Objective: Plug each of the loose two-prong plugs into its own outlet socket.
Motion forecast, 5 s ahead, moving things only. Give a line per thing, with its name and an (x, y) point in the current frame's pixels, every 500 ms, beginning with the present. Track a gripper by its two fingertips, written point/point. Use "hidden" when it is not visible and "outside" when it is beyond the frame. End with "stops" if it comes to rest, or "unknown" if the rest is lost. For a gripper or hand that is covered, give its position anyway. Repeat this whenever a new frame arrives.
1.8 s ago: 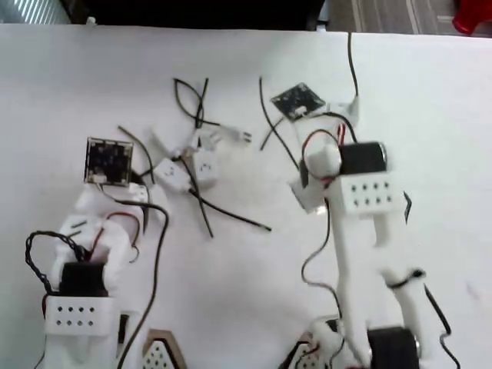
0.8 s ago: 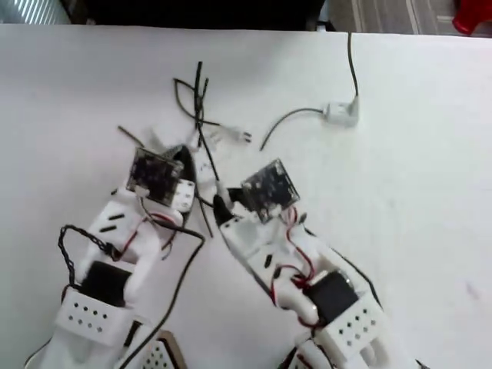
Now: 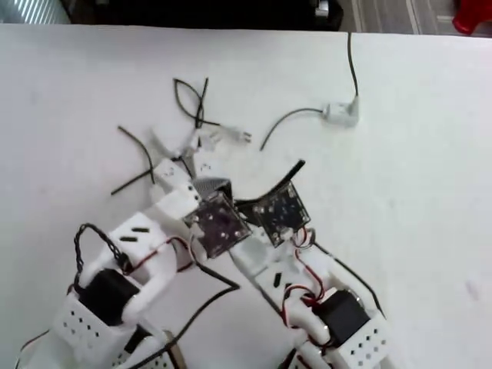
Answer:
white two-prong plug with black lead: (234, 208) (260, 200) (269, 176) stops
white outlet socket with black lead: (157, 200) (157, 200) (157, 200) (150, 206) (143, 211) (141, 213) (136, 211) (121, 208) (105, 206) (85, 208) (74, 210)
left gripper: (230, 181)/(231, 201) (186, 171)/(189, 186) (162, 194)/(140, 183) (147, 201)/(126, 187) (131, 208)/(111, 192) (122, 211)/(99, 195) (120, 214)/(95, 198) (121, 219)/(101, 203) (110, 222)/(88, 208) (80, 222)/(45, 211) (64, 220)/(22, 207)
right gripper: (222, 214)/(236, 201) (243, 184)/(258, 182) (259, 170)/(272, 170) stops

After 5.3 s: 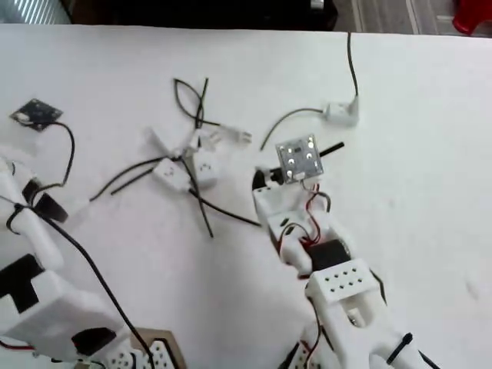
white two-prong plug with black lead: (269, 176) (269, 176) (269, 176) (269, 176) (269, 176) (288, 170) (332, 157) (373, 151) (391, 151) (392, 151) (362, 153)
white outlet socket with black lead: (74, 210) (64, 189) (61, 181) (58, 178) (46, 163) (25, 128) (62, 95) (214, 141) (269, 183) (282, 200) (280, 206)
left gripper: (65, 219)/(28, 198) (68, 201)/(34, 183) (53, 182)/(20, 158) (63, 192)/(38, 165) (53, 173)/(36, 155) (32, 139)/(18, 123) (67, 108)/(52, 91) (216, 154)/(205, 136) (273, 196)/(263, 175) (289, 211)/(278, 187) (272, 185)/(260, 163)
right gripper: (259, 170)/(272, 170) (259, 170)/(272, 170) (259, 170)/(272, 170) (259, 170)/(272, 170) (259, 170)/(272, 170) (279, 163)/(292, 165) (323, 145)/(336, 151) (365, 140)/(376, 151) (385, 139)/(395, 149) (386, 137)/(396, 148) (355, 139)/(366, 149)

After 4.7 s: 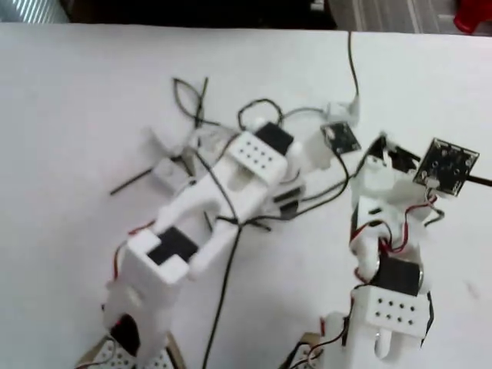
white two-prong plug with black lead: (389, 151) (344, 154) (287, 175) (283, 184) (278, 190) (276, 193) (276, 192) (271, 195) (268, 199) (279, 193) (304, 176)
white outlet socket with black lead: (283, 203) (278, 208) (278, 208) (288, 208) (288, 208) (288, 208) (287, 207) (284, 204) (281, 201) (293, 193) (320, 173)
left gripper: (291, 213)/(280, 188) (260, 166)/(246, 146) (197, 178)/(175, 162) (151, 194)/(131, 187) (148, 198)/(130, 192) (146, 200)/(128, 194) stops
right gripper: (383, 136)/(394, 148) (336, 141)/(348, 149) (278, 168)/(291, 170) (276, 184)/(290, 180) (272, 192)/(285, 187) (270, 196)/(283, 190) (270, 195)/(283, 189) (265, 199)/(278, 192) (262, 203)/(274, 195) (273, 197)/(285, 190) (298, 178)/(311, 172)

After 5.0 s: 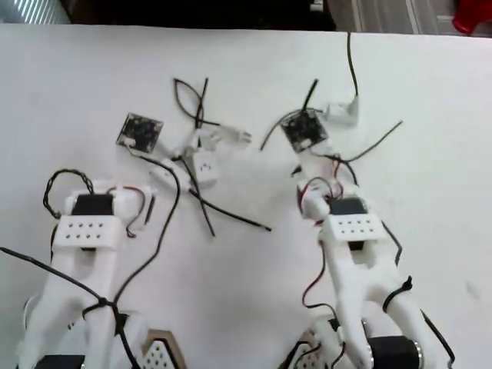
white two-prong plug with black lead: (304, 176) (322, 156) (337, 140) stops
white outlet socket with black lead: (320, 173) (338, 155) (353, 140) stops
white two-prong plug with black lead: (233, 133) (233, 133) (233, 133) (233, 133) (233, 133) (233, 133) (233, 133) (233, 133) (245, 130) (260, 132) (280, 159)
left gripper: (147, 203)/(129, 198) (147, 204)/(129, 198) (147, 205)/(129, 199) (147, 206)/(129, 200) (147, 206)/(129, 201) (140, 204)/(123, 199) (136, 202)/(118, 198) stops
right gripper: (298, 178)/(311, 172) (316, 158)/(329, 154) (330, 142)/(345, 139) (332, 138)/(351, 136) (318, 151)/(339, 146) (277, 153)/(297, 145) (246, 145)/(264, 136) (228, 140)/(245, 129) (240, 136)/(254, 127) (254, 137)/(266, 129) (275, 165)/(287, 159)

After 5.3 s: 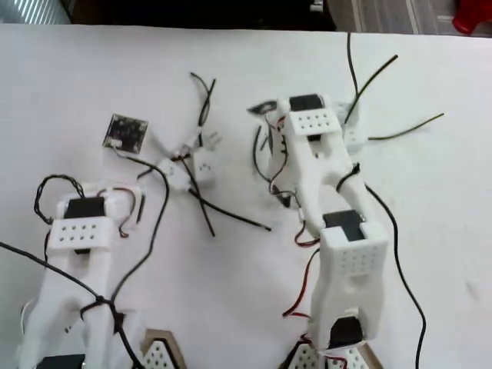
white two-prong plug with black lead: (289, 192) (288, 214) (287, 218) (287, 218) (287, 206) (275, 189) (244, 194) (227, 202) (230, 204) (235, 204) (243, 198)
left gripper: (137, 202)/(119, 198) (137, 202)/(119, 198) (137, 202)/(119, 198) (137, 202)/(119, 198) (137, 202)/(119, 198) (142, 181)/(122, 179) (165, 151)/(141, 148) (195, 159)/(175, 155) (220, 184)/(205, 179) (216, 196)/(202, 187) (189, 176)/(173, 171)
right gripper: (287, 206)/(297, 198) (289, 230)/(298, 219) (288, 233)/(297, 222) (288, 233)/(297, 222) (286, 220)/(297, 210) (271, 198)/(283, 191) (237, 199)/(250, 191) (218, 205)/(233, 197) (223, 204)/(237, 197) (227, 202)/(241, 195) (234, 195)/(249, 190)

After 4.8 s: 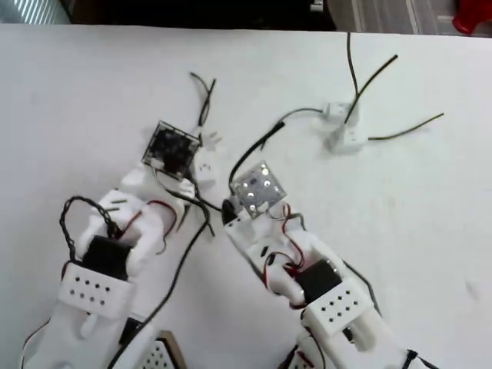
white two-prong plug with black lead: (236, 203) (254, 191) (273, 179) (284, 172) (284, 172) (284, 172) (298, 169) (327, 161) (365, 155) (365, 155) (361, 154)
white outlet socket with black lead: (173, 176) (173, 176) (173, 176) (173, 176) (173, 176) (147, 184) stops
white outlet socket with black lead: (165, 142) (165, 142) (165, 142) (165, 142) (165, 142) (154, 136) (133, 97) (166, 123) (236, 201) (253, 219) (260, 221)
left gripper: (190, 179)/(175, 175) (188, 171)/(170, 165) (186, 164)/(165, 155) (184, 154)/(160, 146) (181, 141)/(155, 139) (165, 137)/(144, 136) (144, 95)/(124, 91) (177, 125)/(159, 112) (246, 210)/(233, 192) (261, 228)/(249, 210) (270, 231)/(257, 213)
right gripper: (227, 201)/(241, 194) (245, 186)/(260, 183) (263, 172)/(279, 171) (274, 163)/(290, 164) (274, 163)/(290, 164) (274, 163)/(290, 164) (287, 160)/(304, 161) (318, 152)/(334, 155) (357, 145)/(373, 151) (357, 145)/(373, 151) (352, 145)/(368, 150)

